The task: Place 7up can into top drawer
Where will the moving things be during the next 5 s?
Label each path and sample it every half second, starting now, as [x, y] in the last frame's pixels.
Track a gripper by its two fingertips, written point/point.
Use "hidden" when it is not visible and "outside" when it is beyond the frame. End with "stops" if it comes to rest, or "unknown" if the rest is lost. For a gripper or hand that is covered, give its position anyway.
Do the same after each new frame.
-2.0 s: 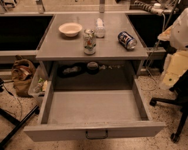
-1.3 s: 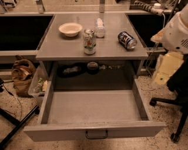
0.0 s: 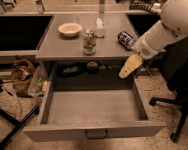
7up can: [90, 42] [90, 42] [90, 42] [90, 42] [90, 42] [90, 42] [90, 42] [89, 41] [89, 41] [88, 39] [92, 38]
robot gripper: [121, 76]/[131, 48] [119, 68]/[130, 43] [116, 55]/[126, 33] [109, 50]/[120, 30] [103, 48]/[113, 29] [96, 48]/[107, 29] [90, 48]/[100, 31] [86, 48]/[94, 33] [83, 47]/[89, 35] [83, 44]/[87, 37] [87, 43]/[90, 36]

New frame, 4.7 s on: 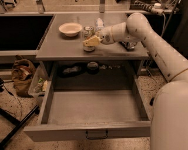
7up can: [88, 39] [94, 37] [96, 43] [95, 53] [92, 65] [92, 66] [91, 76] [89, 86] [86, 91] stops
robot gripper: [83, 44]/[87, 37] [89, 43]/[92, 35] [90, 49]/[94, 40] [89, 60]/[93, 50] [87, 72]/[90, 62] [87, 74]/[90, 63] [86, 84]/[89, 73] [83, 94]/[87, 83] [80, 99]/[84, 88] [81, 98]/[85, 87] [82, 99]/[85, 88]

